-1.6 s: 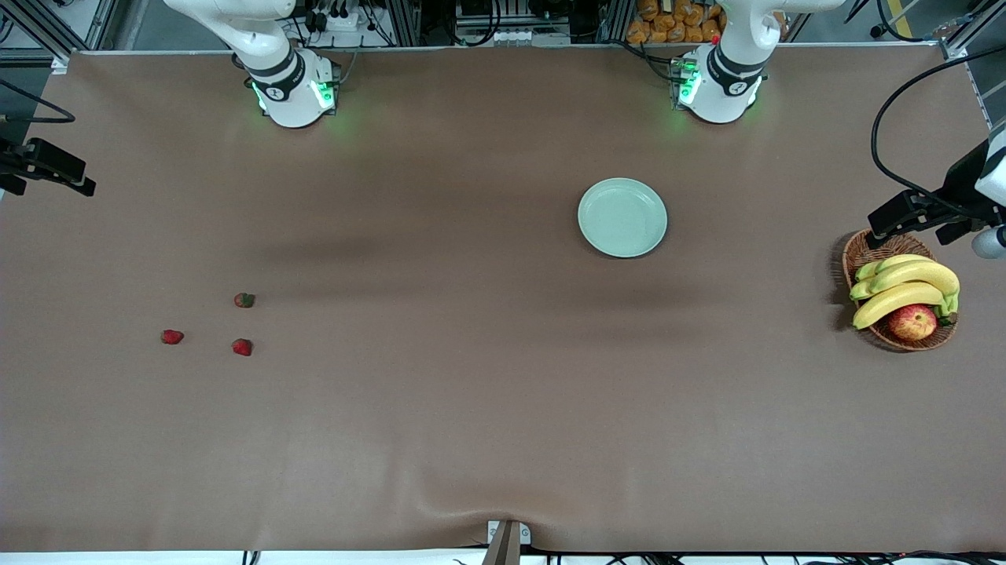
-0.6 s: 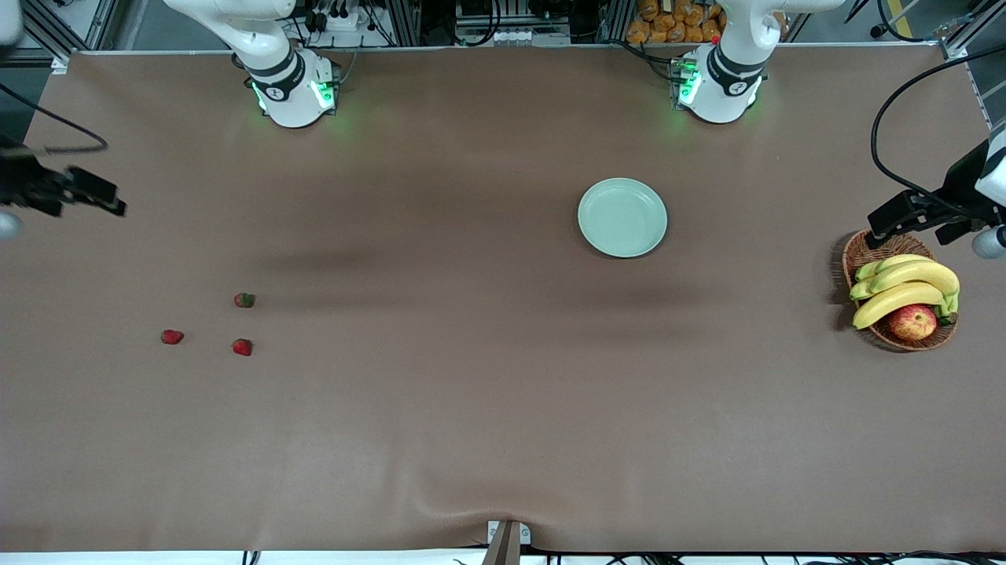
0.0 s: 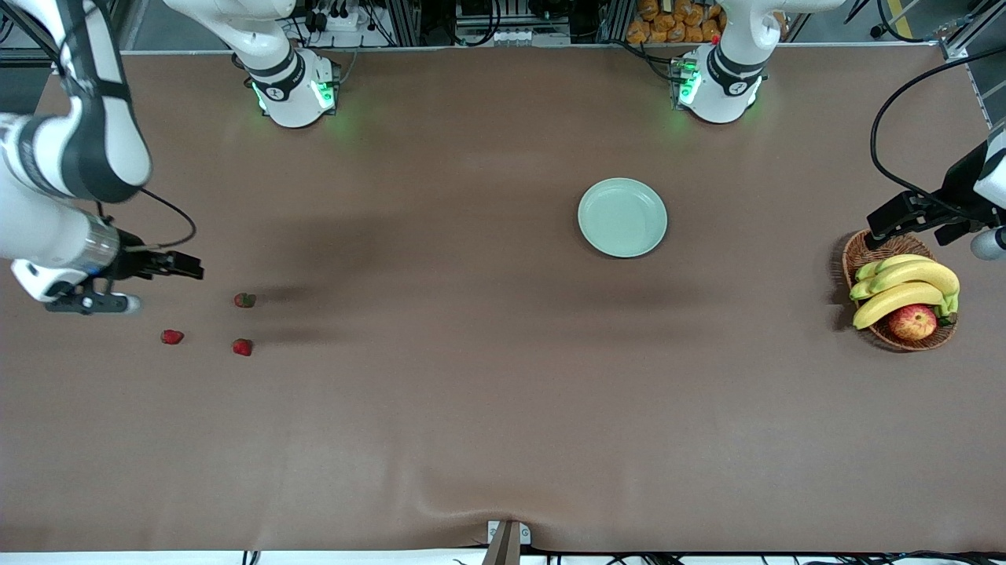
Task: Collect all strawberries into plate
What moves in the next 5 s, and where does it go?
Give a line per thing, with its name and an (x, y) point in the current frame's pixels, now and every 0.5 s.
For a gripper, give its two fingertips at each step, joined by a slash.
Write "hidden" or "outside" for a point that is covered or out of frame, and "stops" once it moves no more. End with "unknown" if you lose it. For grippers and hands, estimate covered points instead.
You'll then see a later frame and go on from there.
strawberry: (244, 300) hidden hidden hidden hidden hidden hidden (305, 306) (396, 309) hidden hidden
robot's left gripper: (871, 246)/(936, 240) (869, 246)/(934, 241) (868, 246)/(933, 241) (865, 245)/(930, 241) (861, 246)/(926, 242) (857, 246)/(922, 242) (854, 249)/(918, 245) (852, 251)/(916, 247) (850, 252)/(914, 248) (846, 253)/(909, 249) (841, 256)/(904, 253)
robot's right gripper: (153, 274)/(199, 274) (195, 301)/(237, 301) (213, 303)/(252, 304) (226, 300)/(263, 302) (225, 299)/(262, 301) (233, 299)/(249, 300) (234, 300)/(249, 300) (300, 312)/(316, 309) (419, 314)/(434, 310) (503, 295)/(518, 293) (528, 280)/(543, 278)

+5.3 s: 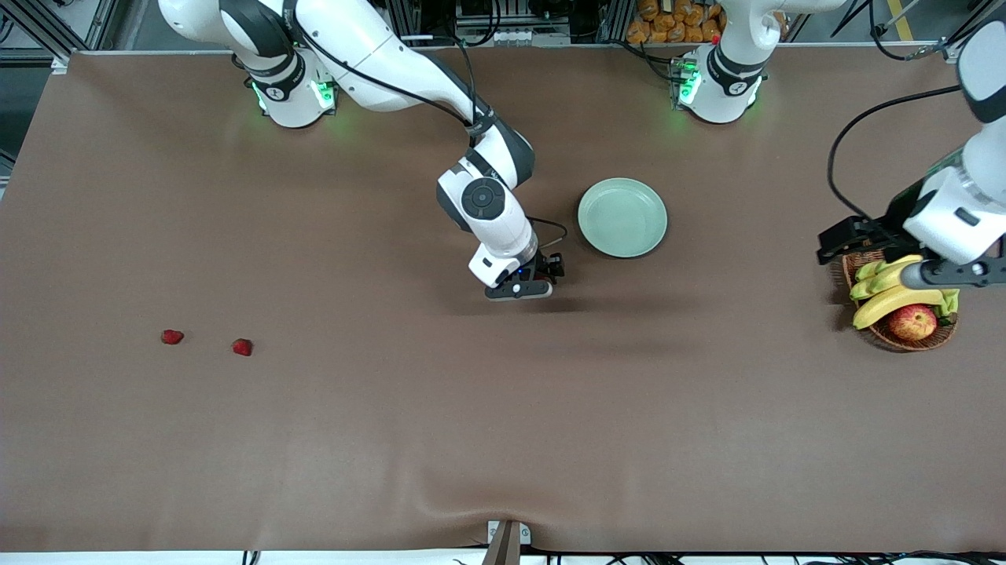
robot's left gripper: (821, 260)/(881, 258) (751, 272)/(807, 275) (659, 277)/(712, 280) (601, 280)/(650, 282) (553, 283)/(599, 280) (521, 282)/(563, 281) (520, 285)/(555, 284) (524, 280)/(554, 279) (529, 280)/(548, 280) (534, 279)/(548, 278) (553, 255)/(568, 254)
robot's right gripper: (523, 284)/(554, 281) (469, 301)/(513, 303) (355, 327)/(400, 335) (229, 349)/(277, 351) (185, 358)/(232, 348) (199, 358)/(241, 341) (220, 357)/(259, 338) (213, 360)/(251, 340) (221, 359)/(258, 339) (226, 354)/(258, 336) (234, 352)/(246, 346)

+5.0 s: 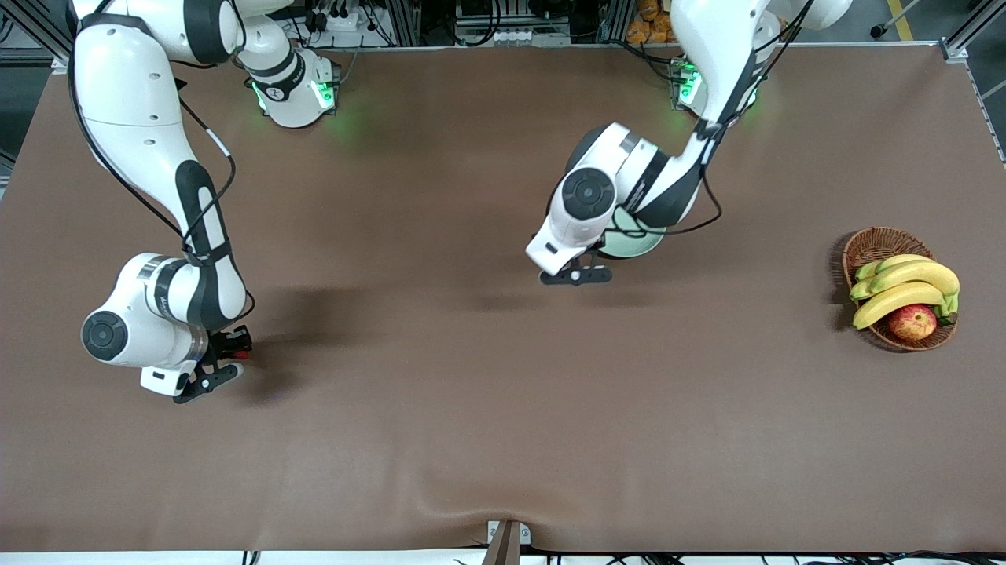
strawberry: (242, 350) (268, 361) hidden hidden hidden hidden hidden (516, 289) hidden hidden hidden
robot's left gripper: (557, 251)/(572, 251) (599, 241)/(613, 241) (606, 240)/(622, 240) (596, 239)/(635, 237) (599, 254)/(641, 251) (594, 266)/(637, 264) (588, 278)/(632, 276) (572, 292)/(616, 290) (520, 288)/(562, 289) (509, 287)/(549, 289) (495, 280)/(531, 283)
robot's right gripper: (233, 354)/(246, 347) (246, 369)/(260, 361) (347, 358)/(359, 350) (444, 321)/(457, 315) (491, 291)/(505, 286) (504, 290)/(521, 284) (495, 298)/(533, 285) (427, 325)/(469, 312) (312, 336)/(357, 332) (208, 327)/(250, 334) (143, 316)/(184, 319)

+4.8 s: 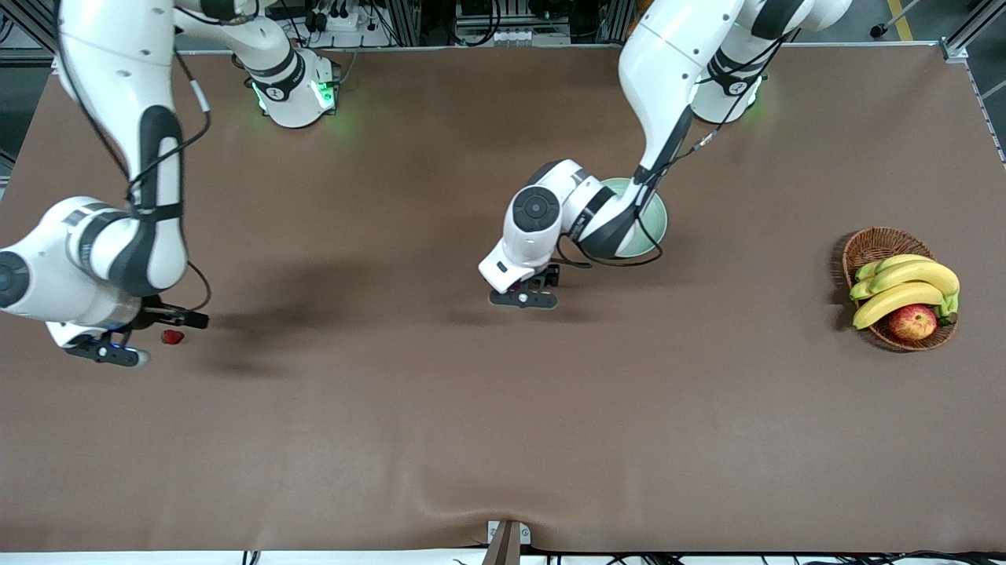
strawberry: (171, 336) (171, 336) (171, 336) hidden hidden hidden hidden (278, 374) (393, 348) hidden hidden
robot's left gripper: (500, 284)/(538, 286) (497, 281)/(528, 283) (501, 282)/(527, 284) (505, 288)/(518, 289) (517, 277)/(532, 277) (563, 255)/(578, 255) (597, 225)/(611, 225) (624, 219)/(637, 219) (615, 220)/(654, 218) (608, 231)/(650, 228) (606, 248)/(650, 244)
robot's right gripper: (163, 314)/(205, 323) (136, 325)/(179, 324) (143, 334)/(185, 332) (152, 336)/(191, 337) (154, 337)/(191, 338) (169, 339)/(184, 339) (185, 359)/(200, 358) (276, 379)/(292, 374) (393, 351)/(409, 349) (465, 321)/(480, 320) (493, 294)/(508, 294)

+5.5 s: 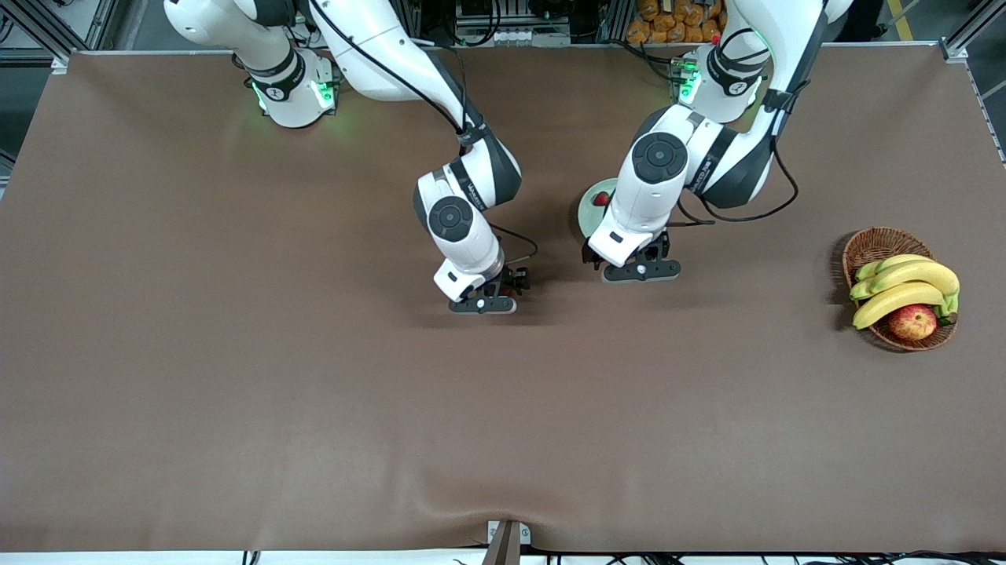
robot's left gripper: (597, 266)/(642, 262) (585, 286)/(630, 282) (537, 296)/(581, 293) (504, 289)/(546, 287) (493, 289)/(534, 289) (490, 291)/(525, 292) (491, 290)/(520, 290) (494, 289)/(519, 290) (497, 290)/(512, 291) (507, 291)/(524, 292) (555, 280)/(572, 281)
robot's right gripper: (488, 292)/(519, 291) (415, 313)/(458, 319) (328, 332)/(371, 343) (224, 319)/(271, 327) (119, 278)/(173, 279) (71, 225)/(130, 223) (51, 189)/(112, 187) (49, 174)/(111, 175) (37, 173)/(100, 174) (34, 187)/(99, 187) (33, 186)/(99, 185)

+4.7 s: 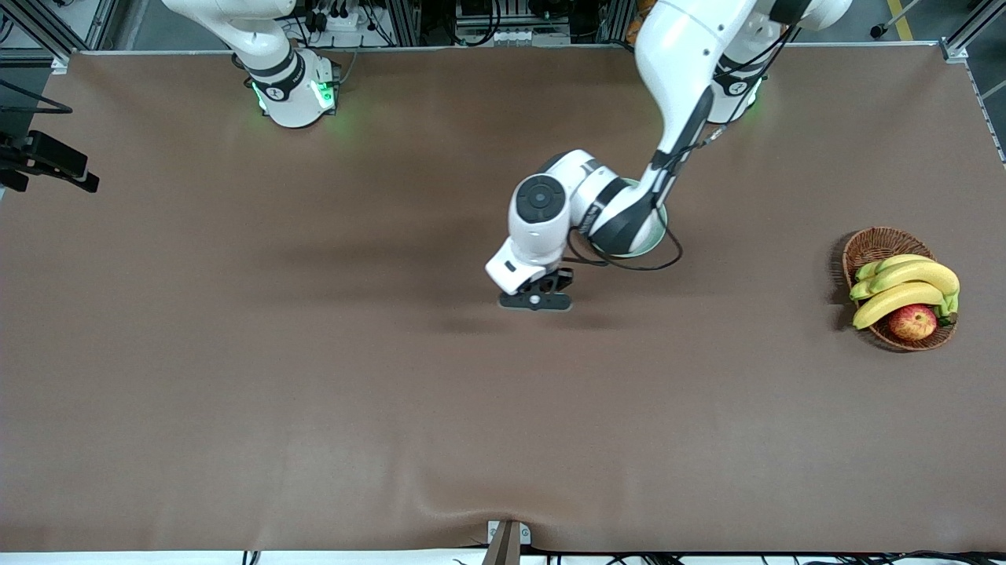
robot's left gripper: (525, 291)/(542, 292) (577, 267)/(594, 268) (616, 244)/(632, 244) (623, 234)/(639, 234) (612, 234)/(648, 234) (611, 272)/(657, 270) (650, 317)/(698, 312) (691, 336)/(741, 332) (712, 322)/(765, 317) (755, 298)/(815, 293) (777, 236)/(844, 229)
robot's right gripper: (30, 186)/(96, 186) (34, 184)/(99, 182) (34, 182)/(100, 179) (33, 182)/(99, 179) (28, 180)/(94, 178) (14, 178)/(81, 177) (10, 177)/(77, 176) (15, 177)/(82, 177) stops

